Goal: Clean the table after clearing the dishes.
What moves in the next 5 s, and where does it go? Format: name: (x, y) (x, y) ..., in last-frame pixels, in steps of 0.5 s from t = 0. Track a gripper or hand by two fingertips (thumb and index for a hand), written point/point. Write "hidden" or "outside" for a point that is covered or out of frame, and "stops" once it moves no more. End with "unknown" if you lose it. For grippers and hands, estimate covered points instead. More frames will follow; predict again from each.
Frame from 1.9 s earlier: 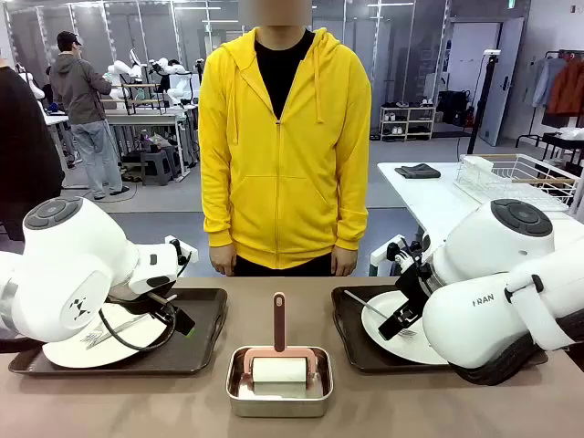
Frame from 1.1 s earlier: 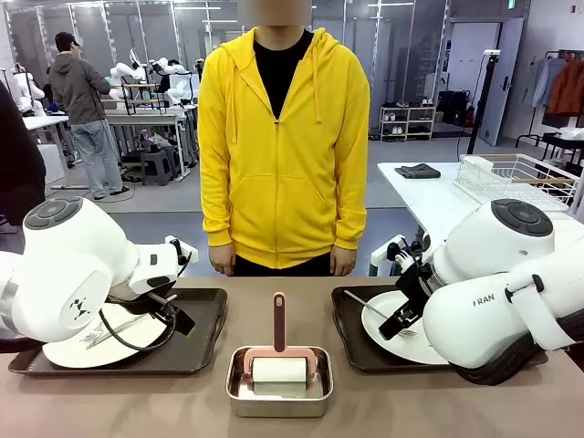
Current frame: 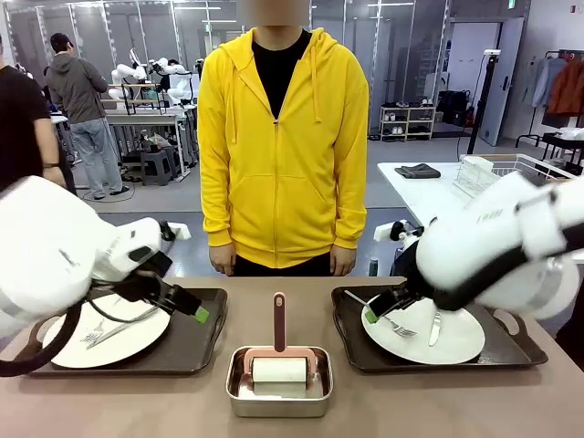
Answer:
dark serving tray: (433, 328) (433, 328) (433, 328) (433, 328) (433, 328) (433, 328) (433, 328) (425, 321) (385, 281) (373, 244) (398, 212)
white plate: (422, 327) (422, 327) (422, 327) (422, 327) (422, 327) (422, 327) (422, 327) (415, 319) (380, 278) (372, 241) (398, 211)
metal fork: (381, 315) (381, 315) (381, 315) (381, 315) (381, 315) (381, 315) (381, 315) (376, 308) (349, 276) (354, 246) (389, 214)
metal table knife: (437, 317) (437, 317) (437, 317) (437, 317) (437, 317) (437, 317) (437, 317) (430, 309) (395, 273) (383, 237) (403, 207)
hand on the left: (234, 267)/(229, 275) (234, 267)/(229, 275) (232, 268)/(227, 276) (229, 269)/(224, 276) (224, 270)/(220, 277) (269, 259)/(267, 268) (311, 278)/(303, 295) (340, 288)/(329, 312) (319, 256)/(312, 287) (334, 231)/(336, 261) (384, 205)/(390, 230)
hand on the right: (332, 269)/(338, 276) (331, 269)/(337, 276) (329, 269)/(335, 276) (328, 270)/(333, 276) (324, 268)/(328, 276) (381, 256)/(383, 268) (446, 275)/(457, 291) (487, 282)/(503, 300) (426, 239)/(441, 258) (388, 203)/(399, 219) (389, 176)/(397, 190)
robot's left gripper: (203, 322)/(174, 311) (162, 277)/(157, 288) (107, 252)/(109, 275) outside outside stops
robot's right gripper: (402, 308)/(372, 322) (394, 286)/(381, 270) (457, 273)/(452, 242) (577, 271)/(576, 232) outside outside stops

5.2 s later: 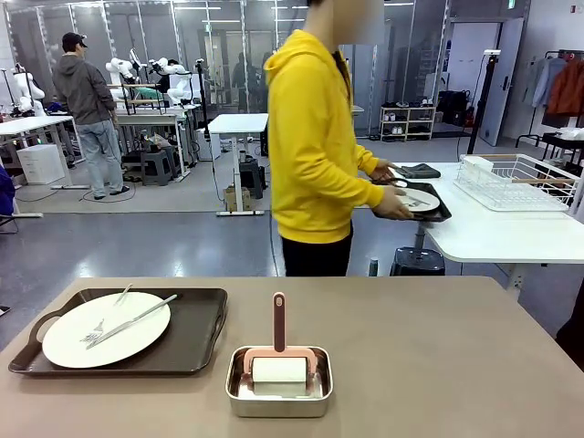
dark serving tray: (410, 200) (431, 195) (439, 193) stops
white plate: (410, 199) (428, 193) (440, 193) stops
metal fork: (404, 200) (426, 195) (437, 194) (438, 194) (440, 189) (443, 165) (437, 151) hidden hidden hidden hidden
metal table knife: (412, 196) (432, 191) (443, 190) (443, 190) (443, 190) (443, 190) (443, 190) (443, 190) (443, 190) (443, 190) hidden
dark gray cloth: (418, 171) (418, 171) hidden hidden hidden hidden (437, 151) (436, 148) hidden hidden hidden
hand on the left: (405, 193)/(412, 216) (438, 194)/(441, 207) (434, 188)/(435, 196) (445, 188)/(441, 193) (447, 186)/(442, 192) (448, 161)/(444, 169) (439, 146)/(437, 154) (435, 142)/(433, 151) outside outside outside
hand on the right: (391, 166)/(399, 180) outside outside outside (401, 171)/(404, 177) outside outside (446, 142)/(443, 148) outside outside outside
robot's right gripper: outside (566, 230)/(557, 194) (420, 208)/(396, 191) (346, 223)/(322, 229) (291, 248)/(272, 264) (277, 265)/(264, 286) (276, 264)/(264, 284) (277, 271)/(267, 291) (283, 289)/(278, 304) (279, 308)/(276, 321) (278, 325)/(276, 332)

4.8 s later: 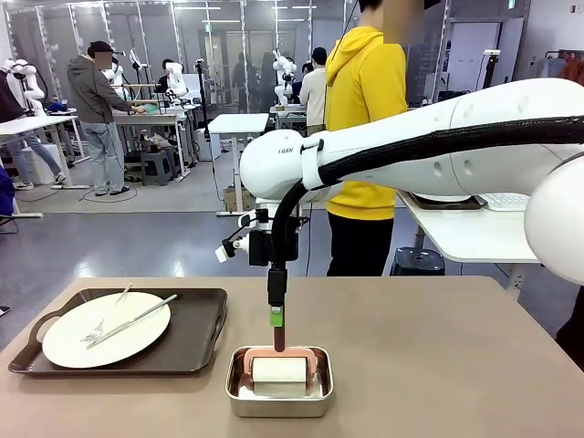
pink lint roller: (279, 351) (279, 351) (279, 351) (280, 322) (300, 298) (336, 312) (372, 320) (380, 321) (379, 322) (376, 328) (391, 333)
metal table knife: hidden hidden hidden (443, 190) (443, 190) hidden (433, 143) (437, 141) (433, 141) (433, 143) (433, 151)
dark gray cloth: hidden hidden hidden hidden hidden hidden (440, 152) (437, 151) (433, 150) (430, 150) (424, 149)
hand on the left: outside outside outside (422, 186)/(429, 189) (425, 189)/(432, 192) outside (433, 144)/(431, 156) (436, 142)/(433, 153) (432, 142)/(430, 153) (433, 143)/(431, 153) (433, 151)/(430, 160)
robot's right gripper: (278, 315)/(275, 328) (279, 325)/(277, 334) (277, 329)/(277, 333) (275, 307)/(275, 311) (299, 269)/(295, 272) (348, 290)/(340, 288) (402, 308)/(394, 303) (403, 309)/(395, 304) (401, 309)/(393, 304) (393, 316)/(386, 311) (403, 321)/(396, 316)

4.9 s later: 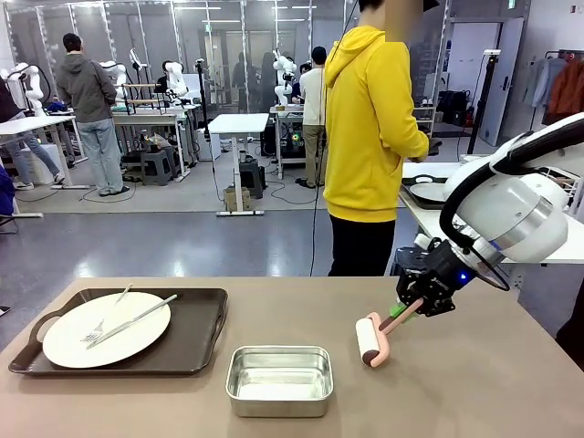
pink lint roller: (381, 332) (430, 336) (471, 338) (507, 336) (518, 309) (518, 302) (518, 298) (518, 297) (475, 298) (403, 299) (330, 299)
white plate: (440, 193) (440, 193) (440, 193) (440, 193) (441, 191) (431, 173) (446, 165) (452, 164) (468, 160) (501, 153) (534, 146)
metal table knife: (425, 151) (463, 153) (477, 156) stops
dark gray cloth: (426, 149) (414, 148) (409, 155) (416, 167) (424, 169) (436, 158) (438, 153) (431, 156) (424, 161) (418, 165) (412, 168)
hand on the left: (425, 152)/(422, 161) (466, 147)/(463, 155) (481, 147)/(478, 157) (456, 175)/(458, 185) (440, 189)/(445, 199) (433, 165)/(439, 177) (439, 157)/(447, 168) (442, 155)/(450, 167) (462, 149)/(468, 162) (498, 141)/(503, 153) (535, 132)/(539, 145)
robot's right gripper: (399, 320)/(392, 316) (438, 321)/(431, 317) (489, 320)/(481, 317) (527, 319)/(517, 317) (534, 293)/(524, 291) (533, 275)/(522, 274) (535, 277)/(524, 276) (535, 276)/(524, 275) (528, 273)/(518, 272) (437, 234)/(431, 238) (337, 256)/(336, 263)

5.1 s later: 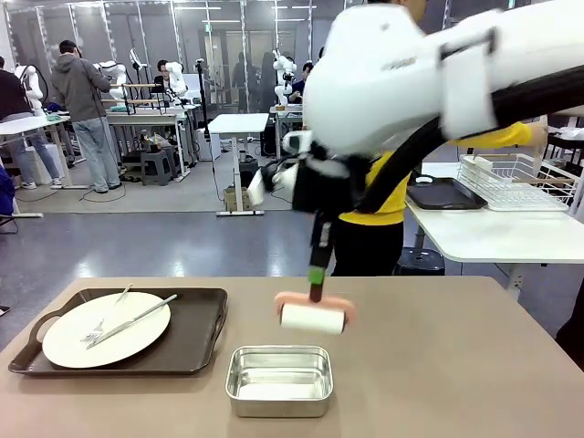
pink lint roller: (316, 299) (284, 324) (282, 341) (280, 351) (280, 350) (280, 349) (280, 349) (280, 349) (280, 350) (279, 354) (278, 363)
white plate: (540, 144) (533, 170) hidden hidden hidden hidden (546, 166) stops
hand on the left: (542, 130)/(546, 143) outside outside outside (409, 208)/(402, 215) (391, 217)/(382, 225) (399, 214)/(392, 222) (391, 214)/(384, 221) (326, 237)/(321, 244) (285, 254)/(281, 259) (277, 258)/(274, 265)
hand on the right: outside outside outside outside outside outside outside outside outside (353, 234)/(357, 242) (355, 252)/(360, 260)
robot's right gripper: (320, 271)/(319, 278) (283, 300)/(282, 307) (281, 315)/(281, 322) (280, 330)/(279, 338) (287, 309)/(288, 336) (288, 290)/(287, 318) (294, 278)/(292, 306) (292, 282)/(290, 309) (292, 281)/(290, 309) (298, 268)/(291, 292) (368, 244)/(353, 233)

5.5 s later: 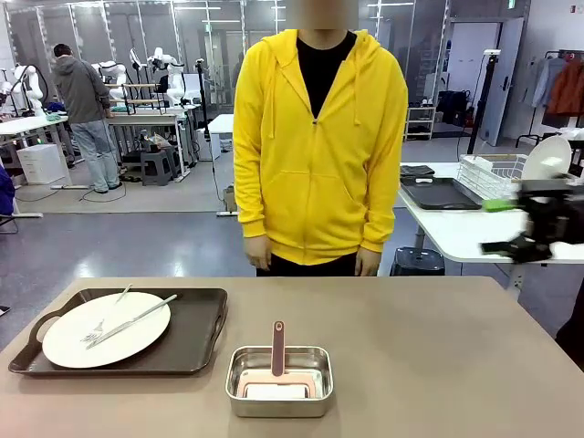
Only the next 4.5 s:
dark serving tray: (126, 331) (126, 331) (126, 331) (126, 331) (126, 331) (156, 310) (186, 289) (265, 252) (357, 211) (418, 183)
white plate: (107, 329) (107, 329) (107, 329) (107, 329) (107, 329) (136, 308) (166, 287) (252, 251) (352, 211) (417, 184)
metal fork: (107, 315) (107, 315) (107, 315) (107, 315) (107, 315) (133, 296) (160, 277) (246, 244) (347, 207) (411, 182)
metal table knife: (131, 322) (131, 322) (131, 322) (131, 322) (131, 322) (156, 303) (180, 284) (261, 249) (356, 209) (418, 182)
hand on the left: (270, 262)/(266, 270) (256, 266)/(251, 274) (241, 270)/(236, 278) (157, 272)/(147, 278) (55, 273)/(40, 278) (83, 271)/(71, 284) (111, 270)/(102, 290) (219, 240)/(214, 261) (346, 203)/(348, 223) (431, 182)/(435, 196)
hand on the right: (357, 270)/(362, 277) (351, 272)/(356, 279) (345, 274)/(351, 281) (304, 277)/(309, 287) (255, 279)/(258, 294) (261, 267)/(263, 284) (268, 255)/(268, 275) (309, 221)/(309, 238) (360, 182)/(359, 194) outside
robot's left gripper: outside outside outside outside outside outside outside outside (54, 241)/(44, 268) (175, 242)/(157, 263)
robot's right gripper: (483, 248)/(486, 208) outside outside stops

